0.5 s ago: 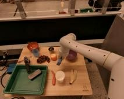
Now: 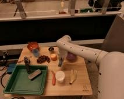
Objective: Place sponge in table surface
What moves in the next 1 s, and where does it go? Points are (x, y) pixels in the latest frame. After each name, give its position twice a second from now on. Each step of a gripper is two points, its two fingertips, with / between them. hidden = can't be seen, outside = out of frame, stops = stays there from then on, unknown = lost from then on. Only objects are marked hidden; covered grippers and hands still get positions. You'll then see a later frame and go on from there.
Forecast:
robot's right gripper: (61, 61)/(60, 61) (65, 62)/(57, 62) (67, 63)/(55, 61)

